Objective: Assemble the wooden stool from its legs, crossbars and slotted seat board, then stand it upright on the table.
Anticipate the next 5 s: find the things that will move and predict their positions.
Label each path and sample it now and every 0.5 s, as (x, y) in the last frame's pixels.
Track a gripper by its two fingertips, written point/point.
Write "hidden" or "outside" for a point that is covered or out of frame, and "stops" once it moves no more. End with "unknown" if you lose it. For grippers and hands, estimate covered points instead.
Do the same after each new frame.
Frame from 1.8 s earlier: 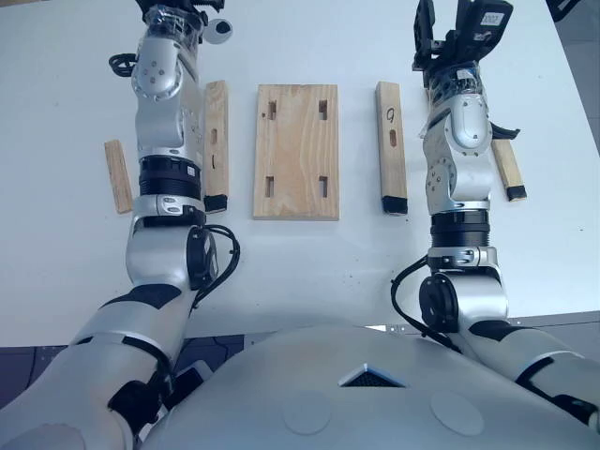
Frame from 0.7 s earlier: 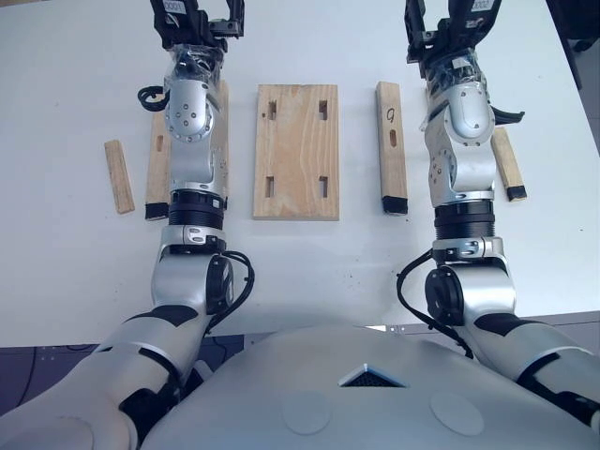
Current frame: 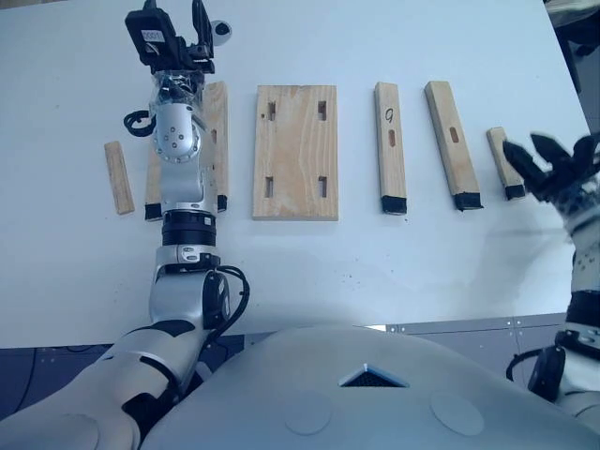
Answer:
short crossbar with black tape: (506, 163) (503, 163) (421, 51) (367, 42) (307, 59) (208, 75) (167, 100) (133, 120) (129, 120) stops
left gripper: (152, 0)/(197, 0) (150, 0)/(195, 0) (302, 20)/(321, 10) (326, 21)/(337, 9) (294, 22)/(303, 11) (189, 48)/(198, 39) (149, 79)/(157, 70) (117, 109)/(128, 99) (123, 129)/(146, 123) (128, 149)/(163, 146) (140, 168)/(174, 166)
right gripper: (503, 142)/(532, 134) (502, 186)/(521, 182) (420, 82)/(442, 71) (375, 81)/(397, 65) (350, 102)/(371, 83) (357, 114)/(386, 90) (362, 122)/(392, 99) (368, 130)/(397, 109) (376, 136)/(406, 118) (384, 143)/(415, 127) (385, 146)/(417, 130)

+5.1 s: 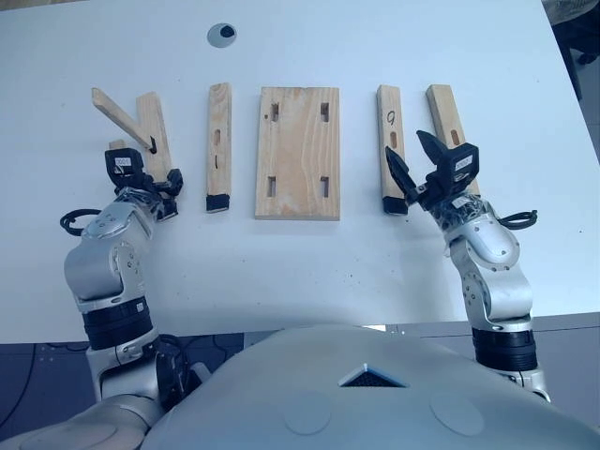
slotted wooden seat board: (296, 152) (296, 152) (296, 152) (296, 152) (296, 152) (296, 152) (295, 143) (294, 134) (295, 131) (306, 150) (312, 161)
short crossbar with black tape: (125, 119) (97, 87) hidden (341, 2) (330, 3) (311, 67) (303, 81) (295, 94) (292, 112) (307, 150) (316, 173)
wooden leg with taped end: (157, 156) (137, 117) (298, 47) (349, 47) (355, 59) (377, 82) (371, 87) (366, 92) (365, 103) (383, 139) (394, 161)
wooden leg marked 9: (391, 147) (391, 147) (391, 147) (391, 147) (391, 147) (391, 147) (391, 147) (391, 147) (391, 147) (391, 147) (394, 130)
left gripper: (142, 172)/(176, 170) (129, 148)/(154, 145) (292, 76)/(303, 70) (343, 75)/(352, 69) (340, 93)/(350, 88) (237, 124)/(249, 128) (240, 131)/(253, 134) (243, 138)/(257, 140) (242, 140)/(256, 141) (226, 124)/(237, 122) (221, 99)/(231, 95)
right gripper: (385, 146)/(417, 130) (383, 139)/(415, 122) (408, 39)/(427, 39) (367, 0)/(379, 11) (366, 3)/(377, 0) (351, 99)/(369, 86) (345, 111)/(362, 91) (340, 123)/(355, 96) (339, 142)/(352, 107) (354, 184)/(367, 147) (367, 184)/(384, 149)

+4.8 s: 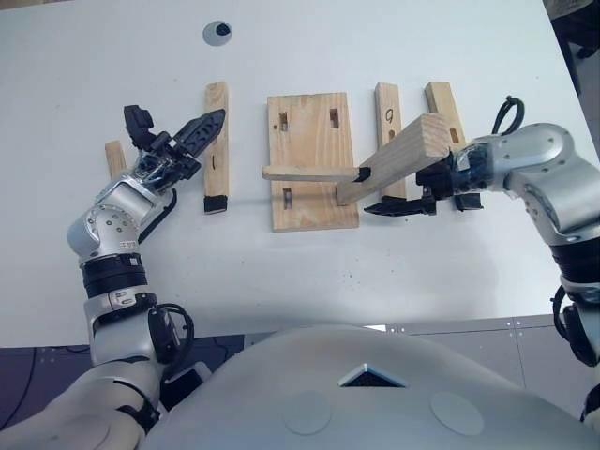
wooden leg marked 9: (391, 147) (398, 104) (405, 62) (412, 19) (400, 14) (381, 19) (305, 36) (236, 75) (218, 123) (217, 142) (223, 151)
left gripper: (217, 114)/(225, 110) (227, 76)/(239, 73) (238, 38)/(254, 37) (249, 0)/(268, 0) outside outside (251, 20)/(262, 32) (249, 52)/(258, 69) (245, 113)/(252, 138) (248, 136)/(253, 166) (257, 147)/(260, 181)
right gripper: (364, 210)/(377, 171) (373, 145)/(394, 117) (382, 80)/(411, 63) (392, 15)/(427, 9) (379, 10)/(402, 3) (361, 17)/(380, 6) (370, 17)/(388, 3) (386, 15)/(404, 0) (400, 10)/(421, 0) (404, 14)/(423, 0) (404, 18)/(423, 0)

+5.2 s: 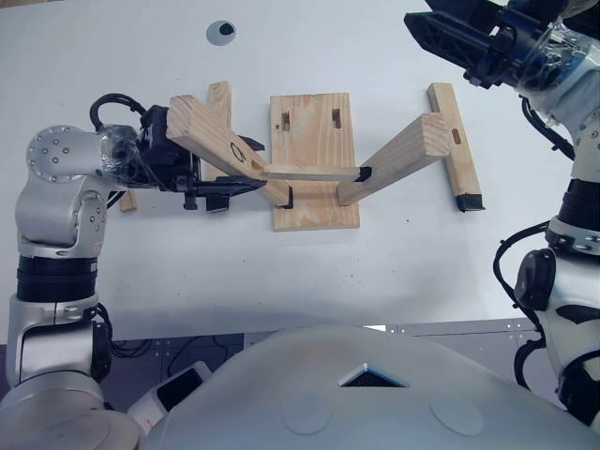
slotted wooden seat board: (312, 161) (315, 161) (327, 155) (332, 151) (334, 146) (332, 142) (334, 136) (335, 132) (336, 127) (336, 128) (329, 137)
short crossbar with black tape: (316, 173) (318, 172) (331, 176) (341, 163) (348, 153) (351, 145) (353, 137) (354, 131) (354, 127) (357, 129) (384, 100)
wooden leg with taped end: (394, 161) (396, 161) (410, 169) (420, 152) (426, 139) (424, 129) (424, 121) (426, 113) (427, 105) (429, 103) (414, 117)
wooden leg marked 9: (230, 152) (241, 155) (255, 161) (270, 149) (280, 140) (284, 136) (289, 128) (290, 120) (290, 114) (293, 118) (361, 77)
left gripper: (265, 148)/(267, 183) (276, 152)/(277, 187) (290, 157)/(289, 192) (299, 147)/(302, 180) (305, 139)/(311, 171) (307, 134)/(314, 166) (310, 126)/(317, 157) (297, 126)/(305, 161) (273, 133)/(284, 174) (301, 125)/(308, 142) (318, 128)/(326, 155)
right gripper: (405, 17)/(424, 0) (402, 21)/(421, 0) (399, 30)/(418, 6) (348, 120)/(353, 78) (320, 171)/(316, 125) (329, 163)/(325, 135) (331, 156)/(329, 133) outside outside (373, 198)/(390, 157) (387, 172)/(406, 132)

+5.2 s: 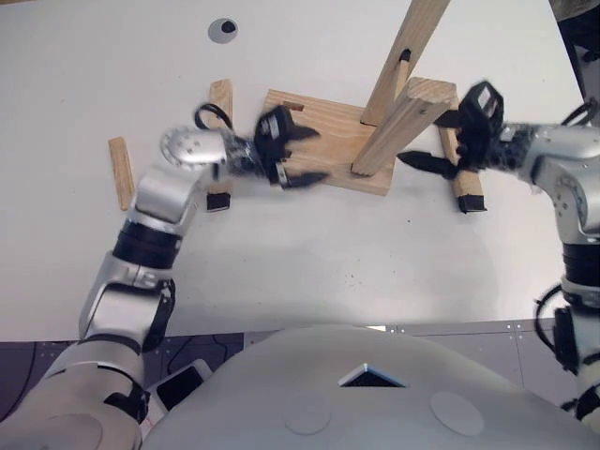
slotted wooden seat board: (324, 142) (322, 142) (334, 144) (329, 152) stops
short crossbar with black tape: (401, 80) (397, 80) (391, 74) (321, 43) stops
wooden leg with taped end: (403, 127) (398, 126) (404, 101) (267, 42) (270, 44) stops
wooden leg marked 9: (405, 49) (399, 47) (394, 41) (368, 33) (370, 35) stops
plain short crossbar: (119, 176) (119, 176) (119, 176) (119, 176) (121, 177) (123, 177) (118, 174) (114, 172) (110, 169) (107, 168) hidden
left gripper: (319, 133)/(329, 175) (259, 22)/(272, 82) (274, 70)/(284, 114) (287, 158)/(291, 194) (189, 171)/(207, 185) (92, 183)/(124, 176) (85, 180)/(121, 174) (78, 178)/(119, 172) (70, 175)/(116, 170) (90, 171)/(115, 169) outside
right gripper: (397, 156)/(417, 116) (337, 245)/(350, 213) (347, 200)/(368, 177) (372, 156)/(402, 142) (390, 150)/(423, 137) (407, 143)/(443, 133) (405, 147)/(442, 137) (404, 150)/(440, 141) (402, 154)/(438, 144) (401, 155)/(436, 146) (435, 93)/(470, 88)

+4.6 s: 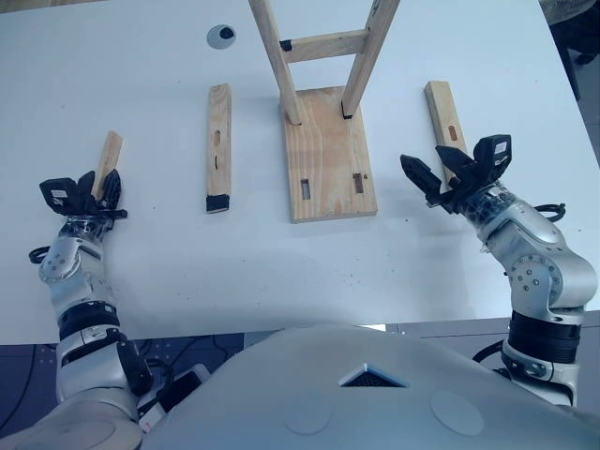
plain short crossbar: (106, 168) hidden hidden hidden (298, 13) (357, 23) (419, 45) (466, 84) (483, 98) (479, 100) (472, 107)
left gripper: (94, 171)/(115, 169) outside outside outside (292, 0)/(307, 0) (270, 0)/(284, 0) (244, 9)/(257, 6) (223, 31)/(233, 22) (215, 42)/(225, 31) (218, 45)/(227, 36) (220, 49)/(230, 39)
right gripper: (400, 156)/(436, 146) (444, 78)/(478, 73) (487, 0)/(520, 0) outside outside outside (423, 15)/(440, 15) (472, 54)/(486, 53) (487, 67)/(500, 66) (484, 69)/(496, 68) (476, 79)/(488, 79)

